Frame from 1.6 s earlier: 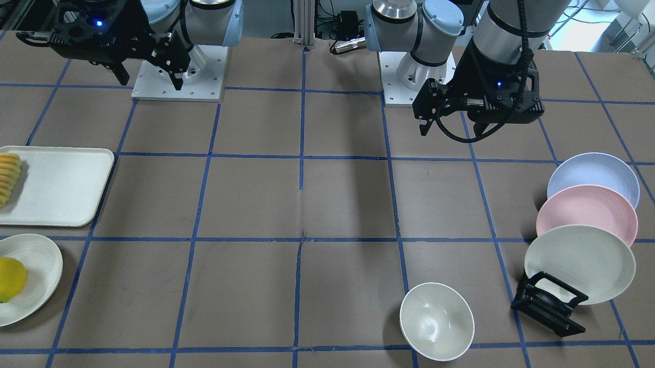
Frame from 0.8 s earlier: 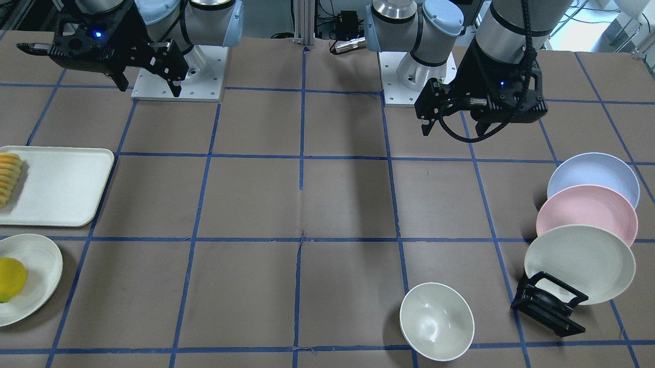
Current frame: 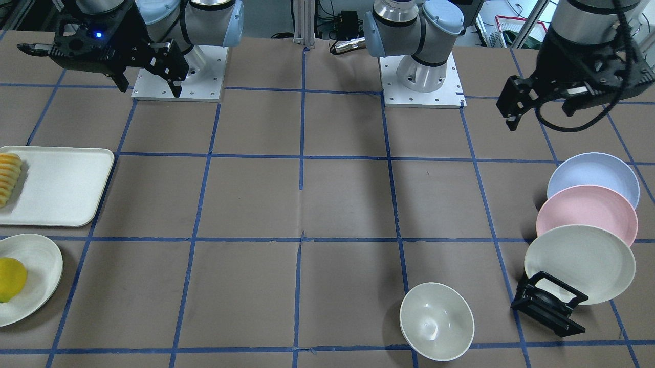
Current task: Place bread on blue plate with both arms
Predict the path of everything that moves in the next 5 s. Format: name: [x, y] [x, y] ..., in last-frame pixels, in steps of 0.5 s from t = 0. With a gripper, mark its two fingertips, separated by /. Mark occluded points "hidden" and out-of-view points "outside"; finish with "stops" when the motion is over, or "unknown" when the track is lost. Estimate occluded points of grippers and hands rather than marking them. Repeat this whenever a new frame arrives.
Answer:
blue plate: [594, 184] [594, 184] [594, 184] [594, 184] [594, 184] [594, 184] [594, 184] [594, 184] [596, 183] [601, 178] [612, 168]
robot's left gripper: [564, 114]/[513, 128] [640, 99]/[600, 124] outside/[633, 133] [648, 138]/[631, 164] [639, 157]/[622, 180] [631, 161]/[618, 181] [618, 168]/[614, 174] [616, 168]/[615, 170] [620, 166]/[620, 166] [626, 159]/[626, 159] [641, 144]/[641, 144]
robot's right gripper: [180, 95]/[131, 89] [180, 95]/[132, 90] [179, 98]/[132, 92] [142, 111]/[95, 102] [41, 126]/outside outside outside [1, 171]/outside [5, 184]/outside [14, 188]/outside [18, 189]/outside

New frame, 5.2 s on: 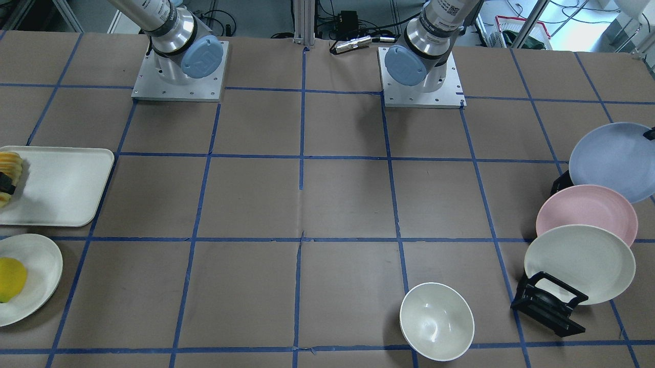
ridged yellow bread: [3, 179] [1, 166] [8, 158] [34, 161] [73, 166] [122, 171] [169, 179] [215, 195] [261, 210] [289, 222] [300, 229]
blue plate: [617, 163] [639, 143] [631, 137] [555, 166] [472, 192] [383, 217] [322, 234] [313, 236] [303, 237] stops
robot's left gripper: [649, 136]/[649, 136] outside outside [616, 146]/[616, 146] [502, 180]/[502, 180] [402, 224]/[402, 224] [351, 231]/[351, 231] [338, 234]/[337, 233] [362, 242]/[337, 238] [408, 231]/[368, 229] [438, 170]/[393, 170]
robot's right gripper: [14, 189]/outside outside [2, 165]/outside [33, 171]/[28, 170] [78, 176]/[73, 176] [118, 180]/[113, 180] [181, 187]/[176, 187] [231, 200]/[226, 199] [271, 219]/[267, 218] [290, 228]/[285, 227] [300, 234]/[295, 233]

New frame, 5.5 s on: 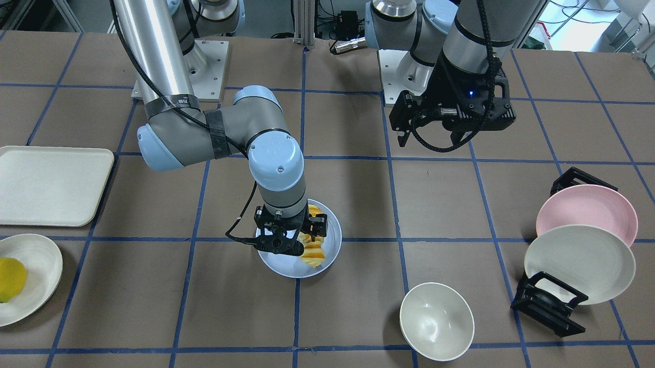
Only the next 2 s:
robot's right gripper: [311, 236]/[279, 231] [288, 233]/[248, 227] [215, 211]/[170, 206] [185, 180]/[136, 172] [190, 126]/[139, 122]

